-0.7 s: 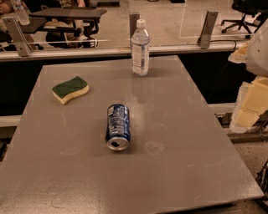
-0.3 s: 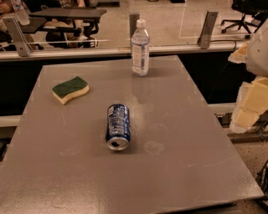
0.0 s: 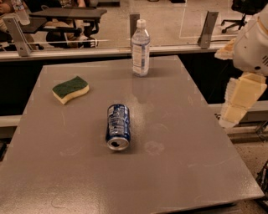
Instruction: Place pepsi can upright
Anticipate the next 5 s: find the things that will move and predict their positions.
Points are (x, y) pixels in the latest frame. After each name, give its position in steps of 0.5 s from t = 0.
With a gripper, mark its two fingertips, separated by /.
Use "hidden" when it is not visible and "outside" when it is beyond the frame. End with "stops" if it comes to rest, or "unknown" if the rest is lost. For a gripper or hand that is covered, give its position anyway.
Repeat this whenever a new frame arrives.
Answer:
blue pepsi can: (118, 127) (118, 127) (118, 127) (118, 127) (118, 127) (118, 127) (118, 127) (118, 127) (118, 126) (118, 122) (116, 107)
robot gripper: (216, 56)/(224, 125) (179, 45)/(198, 116) (143, 52)/(180, 116) (111, 69)/(167, 122) (96, 92)/(162, 129) (86, 114)/(159, 136) (82, 127)/(155, 137) (85, 134)/(150, 137) (96, 134)/(140, 136) (102, 129)/(132, 133) (98, 107)/(127, 121)

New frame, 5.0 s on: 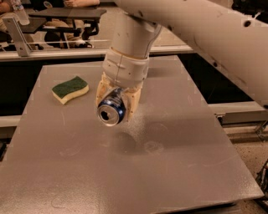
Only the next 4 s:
blue pepsi can: (116, 107) (117, 99) (120, 97) (122, 99) (123, 104) (122, 106) (122, 109) (122, 111) (125, 114)
robot gripper: (98, 107)/(127, 121) (102, 89)/(121, 115) (108, 83)/(116, 111) (113, 85)/(114, 111) (115, 89)/(113, 113) (114, 91)/(112, 115) (113, 93)/(112, 118) (113, 93)/(115, 125) (115, 88)/(127, 140)

